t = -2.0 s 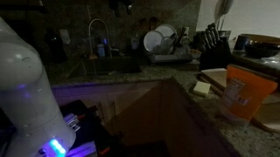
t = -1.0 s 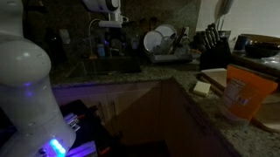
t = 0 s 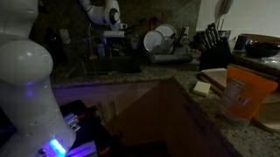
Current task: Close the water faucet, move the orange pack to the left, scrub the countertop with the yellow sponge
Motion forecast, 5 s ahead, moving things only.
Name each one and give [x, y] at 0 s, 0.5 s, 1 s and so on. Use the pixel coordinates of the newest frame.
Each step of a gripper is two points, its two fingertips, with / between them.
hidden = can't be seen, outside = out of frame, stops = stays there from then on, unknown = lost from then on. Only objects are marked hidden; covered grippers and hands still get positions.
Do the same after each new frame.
gripper: [123, 50]/[113, 50] [120, 51]/[111, 50] [120, 48]/[111, 48] [121, 48]/[113, 47] [125, 47]/[116, 46] [123, 46]/[115, 45] [121, 46]/[115, 46] [118, 45]/[117, 45] stops

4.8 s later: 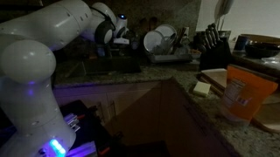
gripper: [118, 46]/[117, 46] [118, 46]/[117, 46] [118, 46]/[117, 46] [117, 46]/[116, 46] [113, 50]/[109, 51] [123, 43]/[115, 46] [126, 41]/[118, 44] [132, 40]/[125, 44] [140, 32]/[135, 38] [138, 31]/[134, 37] [156, 20]/[154, 28]

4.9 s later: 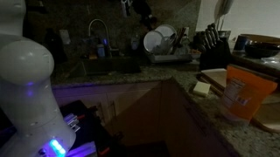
gripper: [153, 22]/[151, 29] [166, 6]/[167, 14] [176, 2]/[181, 9] outside outside/[241, 2] [245, 26]/[253, 28] [243, 34]/[251, 35] [246, 57]/[260, 56] [241, 80]/[255, 81] [241, 82]/[254, 84] [245, 85]/[251, 86]

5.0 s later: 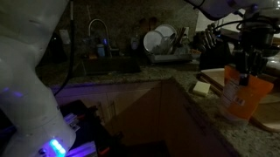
orange snack pack: [242, 96] [244, 89] [242, 77] [219, 40] [208, 47] [226, 87] [226, 100] [225, 103] stops
gripper: [245, 85]/[251, 86] [248, 86]/[248, 86] [252, 63]/[253, 63] [218, 23]/[218, 23] [209, 31]/[209, 31] [207, 34]/[207, 34] [203, 34]/[202, 35] [218, 42]/[217, 46] [224, 64]/[219, 63] [219, 75]/[209, 72] [219, 72]/[208, 71]

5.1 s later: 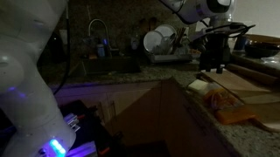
orange snack pack: [225, 103] [225, 103] [225, 102] [224, 102] [225, 102] [225, 102] [227, 106] [230, 101] [225, 74] [203, 51] [184, 64]
gripper: [220, 74]/[208, 72] [226, 86]/[213, 83] [220, 81]/[210, 77] [219, 82]/[209, 78] [220, 85]/[210, 81] [219, 87]/[211, 85] [216, 89]/[213, 88] [217, 88]/[217, 88] [226, 52]/[226, 52] [196, 37]/[196, 37] [178, 51]/[178, 51]

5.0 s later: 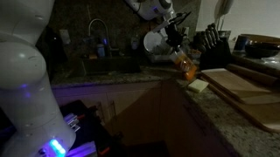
orange snack pack: [184, 64] [184, 65] [184, 66] [184, 68] [185, 70] stops
gripper: [178, 51]/[178, 51] [177, 60]/[176, 60] [176, 54]/[176, 54] [180, 57]/[175, 59] [184, 55]/[174, 57] [203, 57]/[189, 60] [224, 73]/[204, 70] [219, 77]/[199, 72] [206, 77]/[188, 72] [204, 78]/[186, 74] [208, 85]/[191, 82]

